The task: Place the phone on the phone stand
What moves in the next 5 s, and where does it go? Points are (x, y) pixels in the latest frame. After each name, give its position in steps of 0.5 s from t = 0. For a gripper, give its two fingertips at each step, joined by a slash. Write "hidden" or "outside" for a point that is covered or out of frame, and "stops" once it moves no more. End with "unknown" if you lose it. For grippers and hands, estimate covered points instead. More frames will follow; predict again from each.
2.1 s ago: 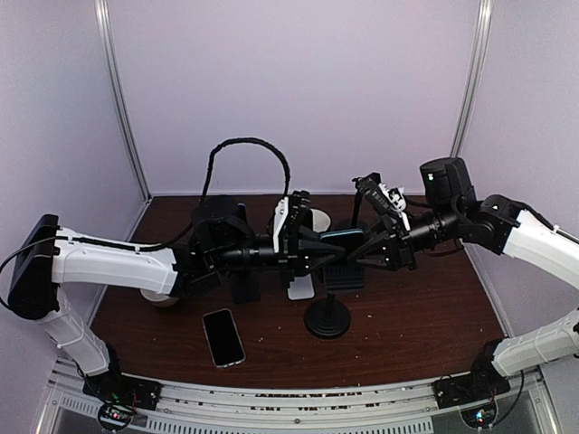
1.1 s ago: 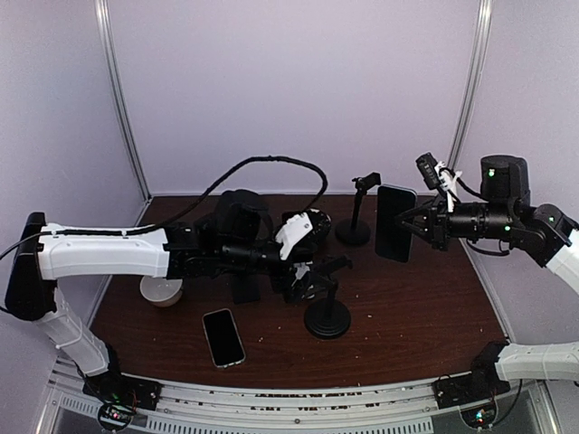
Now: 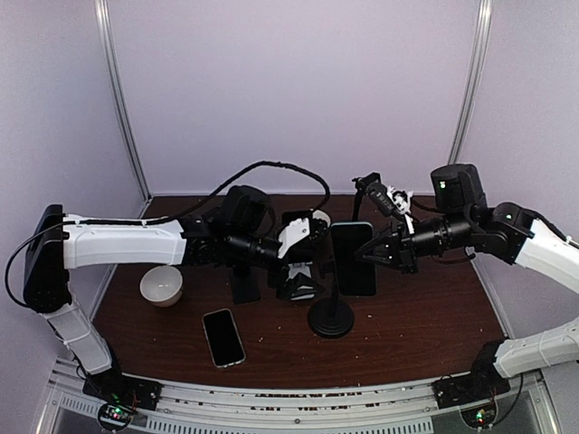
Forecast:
black phone with teal edge: (354, 259) (346, 258) (338, 258) (333, 258) (331, 257) (331, 256) (330, 255) (335, 261) (336, 266) (336, 269) (337, 272)
left gripper: (325, 289)/(318, 266) (329, 281)/(321, 263) (332, 274)/(324, 261) (332, 267)/(326, 259) (330, 266)/(326, 259) (331, 265)/(326, 258) (330, 263)/(327, 258) (334, 268)/(328, 262) (335, 273)/(330, 266) (335, 276)/(331, 269) (335, 279)/(332, 272)
right gripper: (354, 256)/(356, 251) (346, 255)/(349, 251) (339, 254)/(342, 250) (334, 254)/(337, 249) (332, 253)/(336, 248) (332, 251)/(336, 247) (331, 250)/(335, 246) (336, 253)/(342, 243) (365, 245)/(371, 240) (364, 258)/(364, 248) (361, 273)/(355, 258)

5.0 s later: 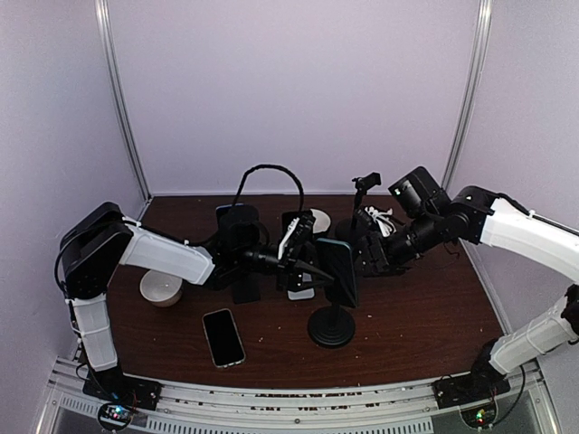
black phone with teal edge: (337, 272) (339, 270) (341, 269) (340, 269) (340, 267) (338, 267) (335, 266) (333, 313) (317, 366) stops
left gripper: (335, 279)/(332, 272) (337, 278)/(333, 270) (337, 276)/(334, 269) (337, 276)/(334, 269) (337, 273)/(333, 267) (335, 273)/(331, 267) (336, 274)/(331, 267) (337, 267)/(333, 262) (337, 266)/(333, 260) (330, 255)/(323, 221) (309, 242)/(295, 199)
right gripper: (361, 274)/(355, 259) (362, 273)/(353, 258) (365, 273)/(355, 258) (366, 275)/(353, 258) (368, 272)/(354, 257) (366, 273)/(353, 258) (362, 274)/(349, 257) (397, 300)/(386, 280) (379, 299)/(366, 288) (348, 366)/(339, 353) (344, 393)/(333, 377)

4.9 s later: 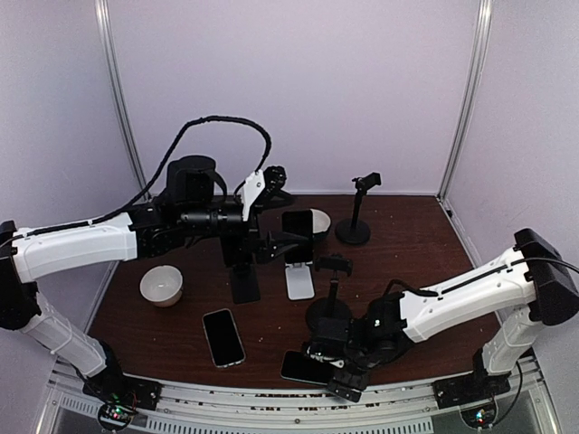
black phone with teal edge: (316, 369) (318, 354) (318, 354) (329, 361) (340, 369) (351, 377) (356, 378) (356, 378) (353, 371) (347, 358) (347, 323)
left gripper: (309, 241)/(296, 198) (304, 249)/(290, 210) (285, 301)/(277, 283) (292, 326)/(292, 312) (299, 351)/(308, 340) (306, 375)/(323, 368) (292, 349)/(310, 339) (273, 323)/(290, 307) (267, 314)/(283, 298) (267, 312)/(283, 296) (277, 291)/(275, 286)
right gripper: (342, 399)/(331, 382) (356, 355)/(344, 338) (358, 331)/(352, 311) (363, 343)/(355, 323) (367, 355)/(358, 335) (372, 368)/(361, 348) (368, 370)/(357, 349) (348, 385)/(361, 369) (334, 383)/(365, 373) (332, 369)/(363, 360) (333, 337)/(362, 330)

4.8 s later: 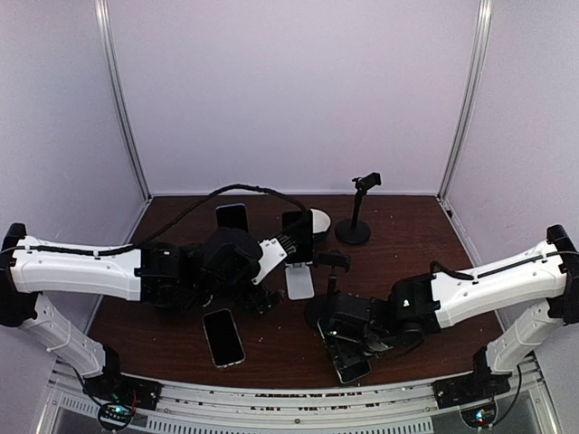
black phone with teal edge: (344, 350) (355, 270) (354, 229) (347, 224) (345, 231) (343, 241) (340, 250) (347, 258) (349, 255) (338, 252) (333, 251)
left gripper: (267, 311)/(283, 294) (294, 263)/(267, 273) (322, 268)/(306, 253) (338, 266)/(331, 243) (337, 263)/(333, 249) (337, 273)/(335, 266) (339, 282)/(335, 276) (337, 293)/(330, 273) (320, 292)/(309, 253) (317, 279)/(309, 252) (323, 272)/(318, 251)
right gripper: (331, 359)/(361, 352) (337, 290)/(365, 284) (333, 251)/(364, 248) (328, 246)/(360, 245) (330, 253)/(357, 249) (348, 257)/(356, 238) (362, 253)/(373, 235) (347, 258)/(351, 253) (348, 252)/(352, 248) (337, 250)/(340, 245) (332, 249)/(336, 244)

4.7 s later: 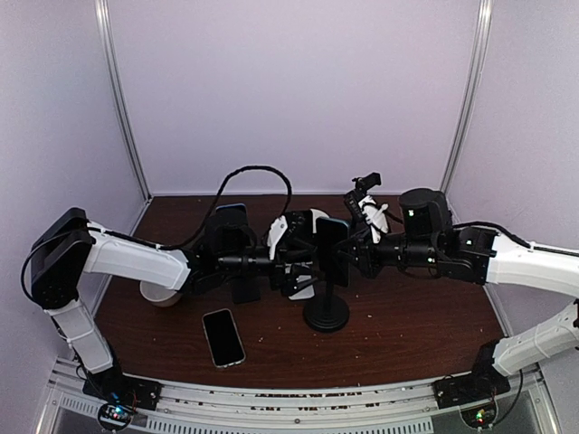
black phone with teal edge: (333, 251) (332, 250) (331, 248) (331, 248) (332, 250) (331, 251) (329, 256) (329, 260) (330, 232) (328, 219) (333, 220)
left gripper: (321, 276)/(317, 251) (325, 269)/(320, 251) (328, 263)/(323, 251) (330, 261)/(325, 252) (331, 263)/(326, 254) (329, 250)/(327, 244) (326, 242)/(324, 237) (327, 247)/(325, 242) (327, 220)/(325, 215) (325, 204)/(322, 201) (329, 207)/(326, 203)
right gripper: (332, 250)/(336, 245) (332, 248)/(336, 244) (333, 247)/(336, 242) (333, 247)/(337, 242) (334, 248)/(337, 243) (332, 250)/(337, 244) (331, 254)/(336, 248) (349, 244)/(365, 230) (373, 245)/(383, 240) (356, 262)/(351, 255) (346, 266)/(342, 258)

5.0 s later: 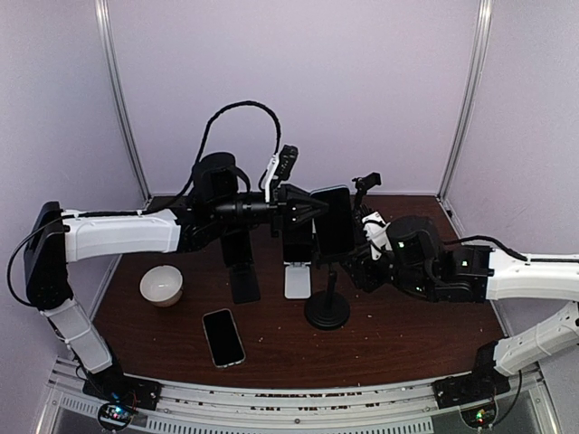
black phone with teal edge: (333, 221) (326, 221) (336, 219) (337, 222) (333, 227) (331, 228) (329, 229) stops
left gripper: (329, 207)/(327, 203) (323, 208)/(320, 204) (331, 207)/(327, 203) (331, 212)/(328, 209) (327, 219)/(324, 215) (325, 222)/(322, 217) (323, 224)/(320, 220) (320, 231)/(317, 226) (321, 227)/(317, 223) (322, 228)/(321, 222) (319, 234)/(318, 228)
right gripper: (346, 267)/(341, 259) (352, 259)/(346, 250) (353, 255)/(348, 247) stops

